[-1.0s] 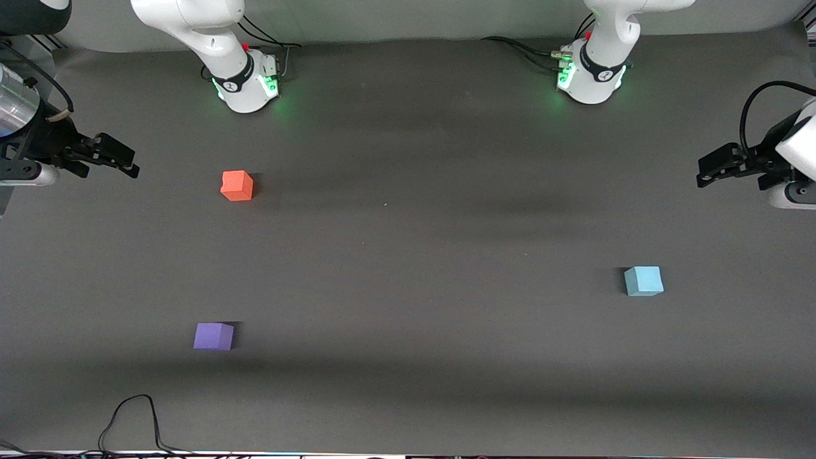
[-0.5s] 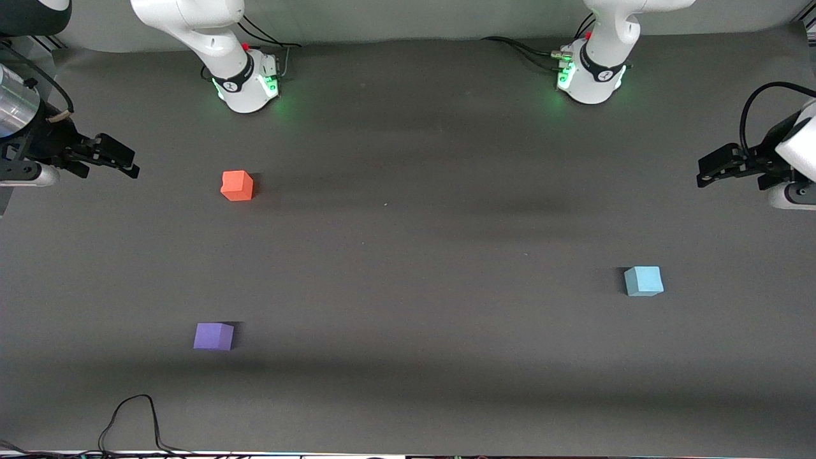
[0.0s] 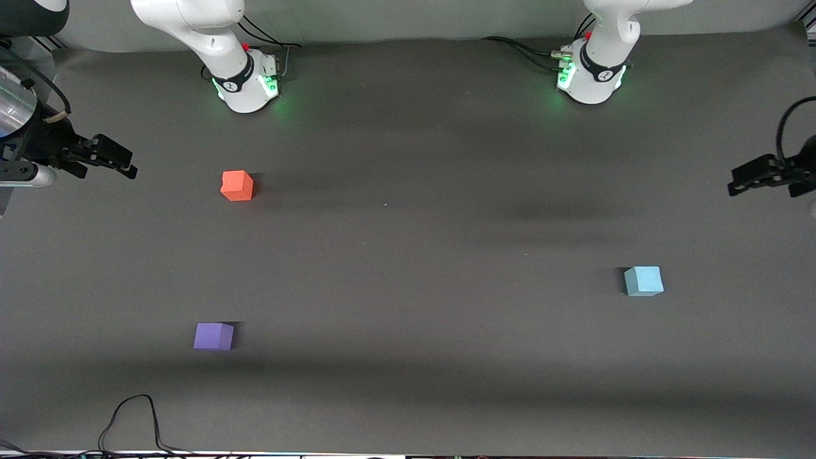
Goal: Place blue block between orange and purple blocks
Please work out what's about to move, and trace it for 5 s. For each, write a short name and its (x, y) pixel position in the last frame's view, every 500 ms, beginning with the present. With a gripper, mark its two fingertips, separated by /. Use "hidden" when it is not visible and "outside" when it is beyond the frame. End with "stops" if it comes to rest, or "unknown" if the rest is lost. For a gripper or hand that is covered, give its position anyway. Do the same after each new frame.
light blue block: (644, 280) (644, 280) (644, 280) (644, 280) (644, 280) (644, 282) (662, 276) (682, 268) hidden hidden hidden
robot's left gripper: (732, 191)/(788, 191) (727, 216)/(781, 218) (670, 254)/(713, 256) (629, 272)/(665, 274) (629, 281)/(662, 282) (636, 286)/(656, 286) (654, 288)/(675, 288) (631, 261)/(657, 259) (446, 225)/(469, 222) (380, 215)/(398, 213) (376, 222)/(400, 221)

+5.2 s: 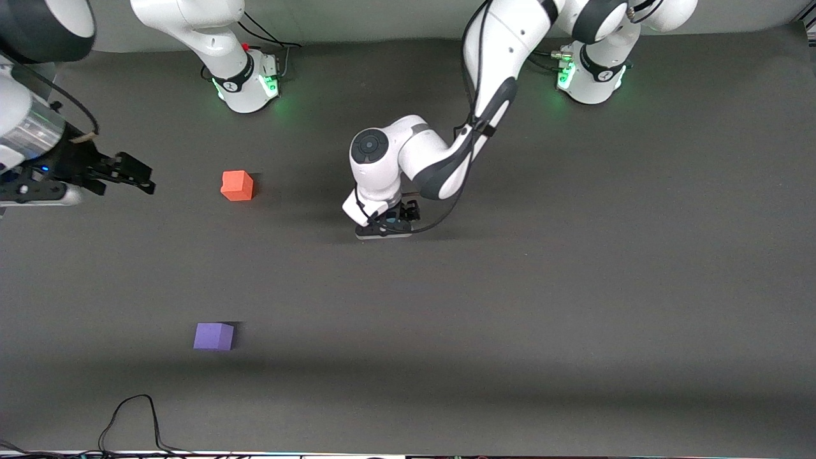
light blue block: hidden (389, 219) (389, 219) (389, 219) (389, 219) (363, 224) (324, 232) (279, 242) (234, 252) stops
robot's left gripper: (375, 227)/(407, 224) (470, 251)/(513, 245) (640, 247)/(687, 246) (705, 203)/(760, 201) (700, 199)/(756, 198) (701, 197)/(757, 196) (698, 194)/(753, 193) stops
robot's right gripper: (108, 191)/(153, 191) (211, 212)/(255, 205) (335, 216)/(373, 209) (366, 224)/(400, 220) (372, 221)/(402, 219) (363, 229)/(383, 229) (247, 240)/(269, 241) (206, 250)/(226, 250) (219, 253)/(237, 254) (222, 255)/(242, 255) (197, 255)/(231, 256)

